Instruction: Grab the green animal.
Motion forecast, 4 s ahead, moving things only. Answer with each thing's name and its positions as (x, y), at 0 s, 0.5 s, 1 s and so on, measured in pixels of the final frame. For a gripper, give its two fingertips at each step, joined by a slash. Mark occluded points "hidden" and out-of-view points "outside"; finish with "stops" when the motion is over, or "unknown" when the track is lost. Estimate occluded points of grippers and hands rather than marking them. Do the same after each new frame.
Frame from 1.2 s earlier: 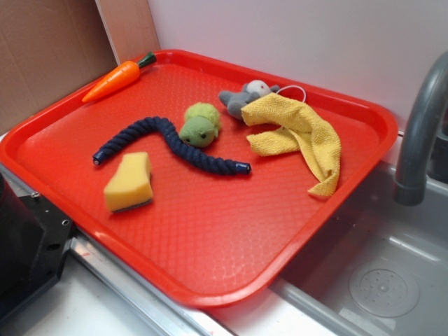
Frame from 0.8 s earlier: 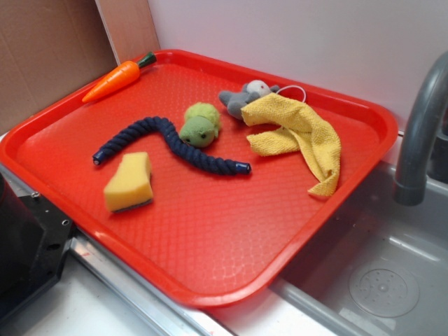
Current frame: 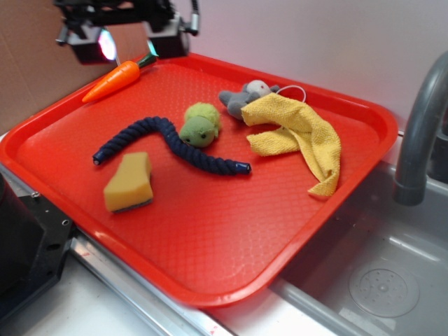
green plush turtle: (200, 125) (200, 125) (200, 125) (200, 125) (199, 119) (173, 80) (134, 24) (125, 10) (120, 1)
robot's right gripper: (112, 63)/(171, 57) (129, 67)/(186, 60) (149, 82)/(203, 76) (182, 131)/(232, 132) (194, 131)/(237, 136) (182, 110)/(213, 113) (138, 36)/(168, 38) outside (130, 2)/(164, 2)

